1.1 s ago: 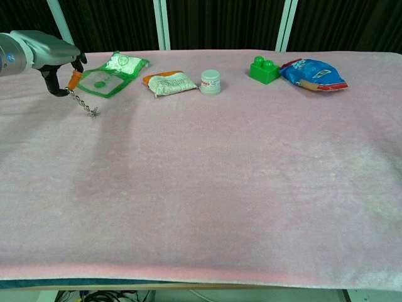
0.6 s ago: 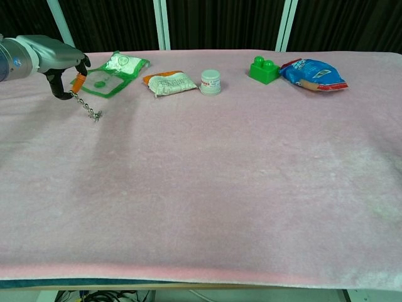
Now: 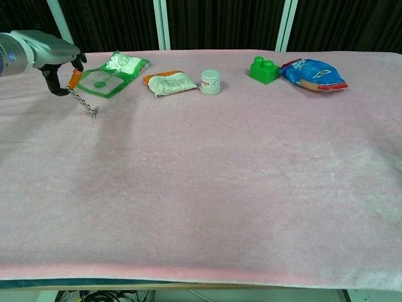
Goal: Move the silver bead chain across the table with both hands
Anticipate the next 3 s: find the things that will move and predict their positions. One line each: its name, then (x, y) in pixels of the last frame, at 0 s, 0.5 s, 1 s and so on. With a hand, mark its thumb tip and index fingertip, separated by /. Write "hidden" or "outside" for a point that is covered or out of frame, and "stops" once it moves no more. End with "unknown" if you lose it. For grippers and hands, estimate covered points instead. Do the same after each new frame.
silver bead chain: (84, 103) (90, 95) (103, 91) (122, 115) (128, 139) (121, 152) (121, 160)
five-fingered robot hand: (68, 91)/(71, 87) (72, 84)/(75, 79) (82, 82)/(85, 77) (99, 107)/(101, 102) (107, 132)/(110, 127) (99, 143)/(102, 139) (82, 142)/(114, 107)

